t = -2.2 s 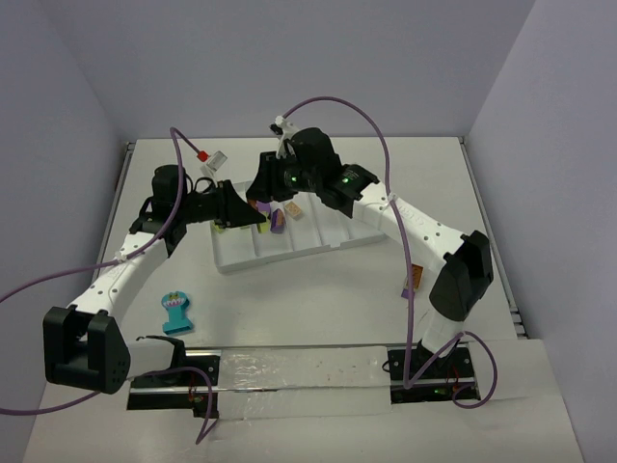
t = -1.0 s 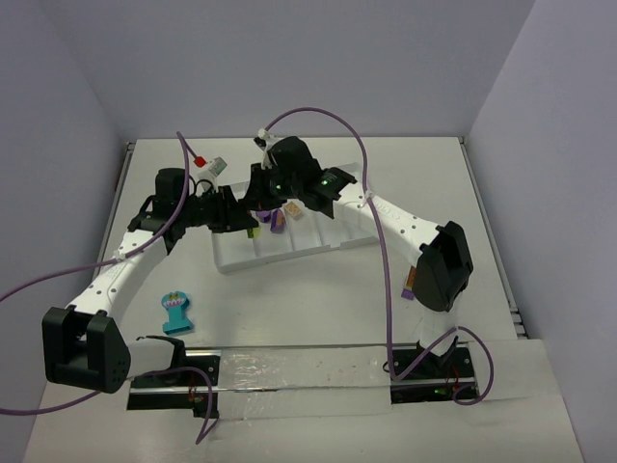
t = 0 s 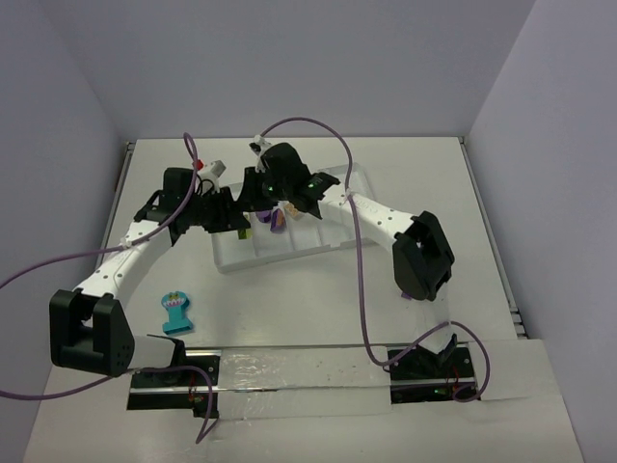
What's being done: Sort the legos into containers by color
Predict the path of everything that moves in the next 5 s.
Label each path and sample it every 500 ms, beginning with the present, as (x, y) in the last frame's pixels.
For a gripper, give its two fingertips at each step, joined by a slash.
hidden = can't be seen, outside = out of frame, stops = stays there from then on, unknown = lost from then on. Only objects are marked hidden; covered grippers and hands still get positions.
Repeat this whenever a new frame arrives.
lime green brick: (244, 232) (236, 238) (234, 240) (226, 232) hidden hidden hidden hidden (242, 251) (235, 255) (235, 255)
brown flat brick: hidden hidden hidden hidden hidden hidden (228, 194) (275, 192) (313, 194) (333, 202) (331, 205)
robot's left gripper: (241, 225)/(249, 224) (223, 240)/(242, 236) (218, 243)/(240, 238) (219, 230)/(241, 226) (225, 228)/(237, 226) (228, 226)/(237, 225) (224, 228)/(233, 227) (223, 233)/(232, 231) (215, 234)/(240, 226) (205, 219)/(231, 209) (200, 226)/(226, 213)
robot's right gripper: (234, 208)/(238, 208) (229, 217)/(232, 216) (227, 218)/(230, 218) (222, 204)/(225, 205) (222, 201)/(225, 203) (223, 194)/(225, 196) (233, 189)/(234, 192) (285, 173)/(288, 175) (323, 190)/(327, 191) (335, 200)/(339, 201) (320, 197)/(339, 199)

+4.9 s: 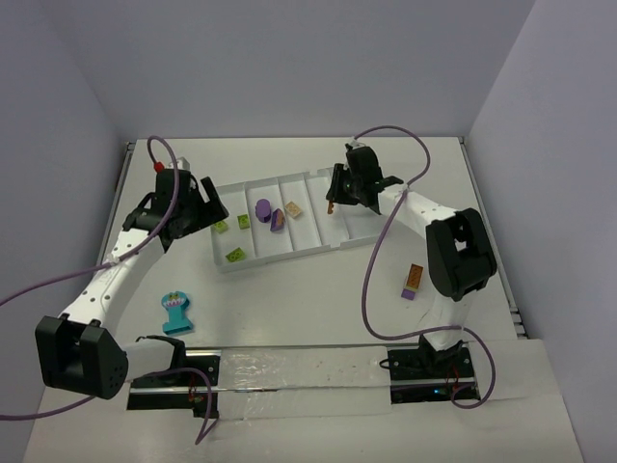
long teal brick: (177, 327) (177, 327) (177, 327) (177, 327) (179, 323) (182, 318) (186, 314) (193, 307) (194, 300) (195, 302) (203, 298)
teal oval brick with flower print: (174, 300) (174, 300) (174, 300) (174, 300) (175, 297) (176, 294) (177, 292) (181, 288) (186, 280) stops
small teal brick: (176, 317) (176, 317) (176, 317) (176, 317) (178, 314) (180, 310) (183, 306) (189, 300) (191, 293) (191, 295) (197, 291)
small teal brick: (175, 311) (175, 311) (175, 311) (175, 311) (177, 307) (178, 303) (180, 301) (185, 295) (188, 288) (188, 290) (193, 288)
robot's left gripper: (200, 224)/(226, 212) (185, 234)/(210, 217) (164, 291)/(181, 265) (166, 320)/(179, 289) (179, 309)/(195, 280) (178, 290)/(195, 261) (171, 306)/(188, 278) (178, 298)/(196, 273) (179, 296)/(195, 275) (182, 296)/(200, 273) (189, 293)/(199, 279)
robot's right gripper: (327, 197)/(336, 198) (318, 186)/(343, 188) (312, 189)/(336, 190) (309, 193)/(332, 193) (308, 194)/(332, 194) (305, 196)/(328, 195) (303, 197)/(326, 197) (303, 197)/(327, 196) (303, 197)/(326, 197) (299, 197)/(322, 196) (294, 197)/(318, 196)

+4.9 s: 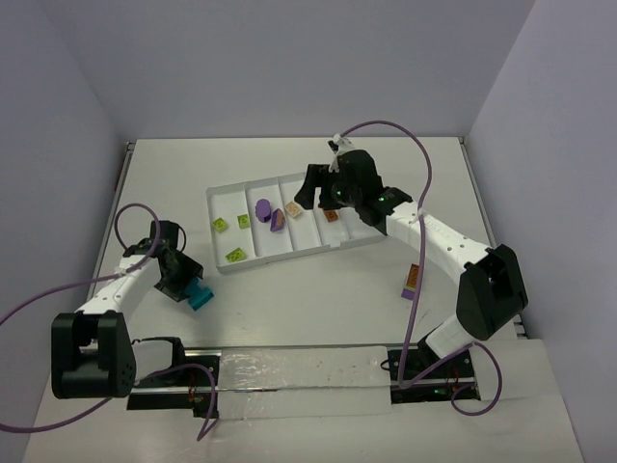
long teal brick: (202, 299) (206, 294) (207, 294) (208, 271) (211, 231) (223, 215) (224, 216) (223, 216) (245, 223) (328, 184) (356, 185)
teal oval brick with flower print: (185, 283) hidden hidden hidden (191, 200) (204, 195) (207, 194) (206, 194) (198, 181) (211, 184) (243, 190)
small teal brick: (196, 292) (200, 289) (200, 289) (202, 266) (204, 225) (217, 209) (219, 209) (218, 209) (211, 197) (222, 202) (247, 209)
small teal brick: (192, 288) (195, 286) (195, 286) (196, 263) (198, 220) (211, 203) (214, 203) (213, 203) (207, 191) (218, 195) (246, 202)
robot's left gripper: (187, 295)/(200, 278) (191, 290)/(198, 280) (193, 292)/(202, 279) (191, 282)/(198, 272) (187, 217)/(193, 208) (212, 208)/(217, 199) (214, 208)/(219, 200) (211, 208)/(216, 200) (202, 197)/(208, 188) (216, 201)/(222, 194) (240, 207)/(248, 201)
robot's right gripper: (296, 198)/(319, 197) (291, 198)/(315, 196) (291, 199)/(315, 197) (290, 200)/(314, 198) (264, 209)/(284, 200) (236, 220)/(254, 209) (222, 215)/(235, 209) (224, 215)/(232, 211) (238, 226)/(245, 223) (335, 180)/(346, 181) (355, 181)/(366, 183)

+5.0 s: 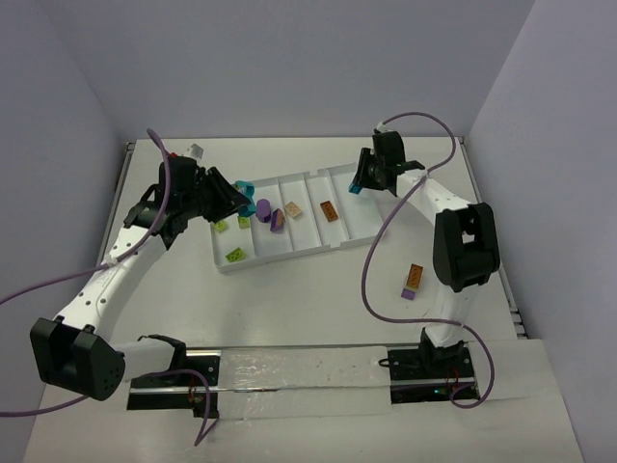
long teal brick: (356, 185) (355, 194) (354, 199) (354, 199) (354, 199) (354, 199) (354, 199) (354, 199) (354, 199) (354, 199) hidden
teal oval brick with flower print: (243, 190) (264, 194) (281, 198) (285, 198) (284, 197) (295, 184) (323, 175) (351, 192) (359, 210) (359, 221) (359, 221)
small teal brick: (247, 209) (265, 214) (280, 219) (283, 220) (283, 219) (286, 223) (285, 225) (284, 225) (284, 225) (285, 224) (287, 220)
small teal brick: (246, 202) (265, 206) (280, 210) (284, 211) (284, 210) (287, 216) stops
robot's left gripper: (241, 206)/(249, 200) (255, 205)/(262, 201) (279, 218)/(286, 216) (281, 215)/(288, 214) (279, 213)/(287, 213) (282, 216)/(290, 216) (280, 217)/(287, 217) (279, 217)/(287, 217) (278, 217)/(286, 217) (281, 217)/(289, 217) (282, 213)/(290, 212)
robot's right gripper: (355, 182)/(366, 184) (343, 178)/(366, 180) (299, 181)/(322, 179) (285, 198)/(307, 198) (285, 198)/(293, 198) (304, 183)/(311, 187) (325, 175)/(334, 178) (354, 191)/(365, 193) (350, 203)/(375, 206) (332, 179)/(353, 179) (308, 209)/(327, 206)

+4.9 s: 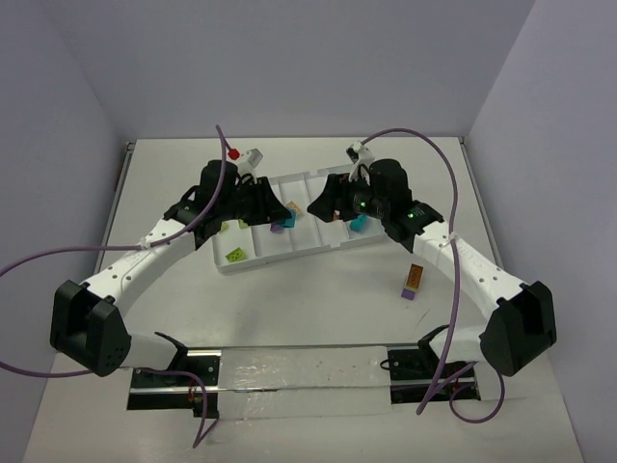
small teal brick: (287, 222) (285, 208) (280, 204) (277, 204) (276, 203) (274, 201) (274, 200) (274, 199) (274, 199) (277, 193) hidden
small teal brick: (289, 215) (285, 202) (280, 196) (277, 196) (276, 195) (274, 193) (274, 192) (273, 191) (273, 191) hidden hidden
robot's left gripper: (282, 215)/(290, 214) (279, 203)/(286, 200) (273, 199)/(280, 193) (271, 199)/(278, 193) (270, 199)/(277, 193) (268, 197)/(275, 192) (268, 197)/(275, 191) (268, 196)/(275, 190) (267, 197)/(275, 191) (265, 200)/(278, 190) (274, 198)/(281, 192)
robot's right gripper: (308, 208)/(328, 204) (303, 211)/(321, 207) (285, 204)/(304, 201) (276, 209)/(294, 206) (272, 208)/(288, 206) (270, 207)/(285, 205) (264, 203)/(279, 201) (267, 199)/(279, 198) stops

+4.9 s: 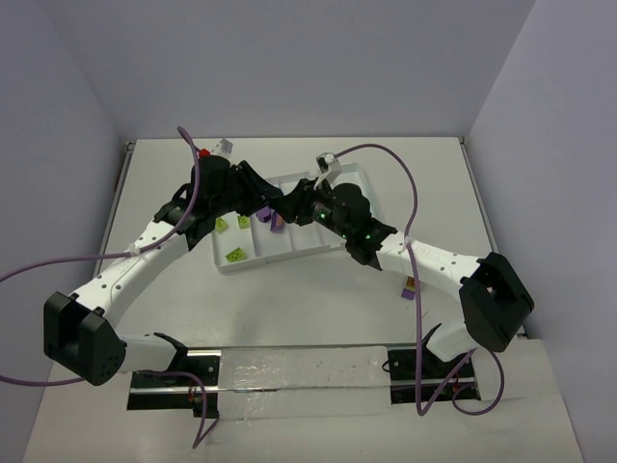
small teal brick: hidden (283, 213) hidden hidden (339, 186) (339, 183) (338, 181) hidden hidden (338, 181) (338, 181)
small teal brick: hidden hidden hidden (297, 192) (309, 185) (334, 176) (351, 179) (365, 198) stops
robot's left gripper: (273, 198)/(281, 192) (271, 197)/(278, 191) (264, 194)/(271, 187) (290, 204)/(298, 199) (308, 189)/(315, 184) (327, 183)/(335, 179) (353, 183)/(360, 179) (347, 190)/(366, 183) (336, 183)/(359, 177) (311, 174)/(337, 169) (307, 180)/(332, 176)
robot's right gripper: (271, 202)/(280, 200) (272, 208)/(281, 204) (313, 205)/(323, 203) (347, 188)/(358, 191) (334, 176)/(357, 181) (362, 180)/(386, 187) (389, 191)/(413, 201) (393, 195)/(417, 206) (411, 225)/(436, 241) (409, 257)/(430, 272) (407, 268)/(423, 279)

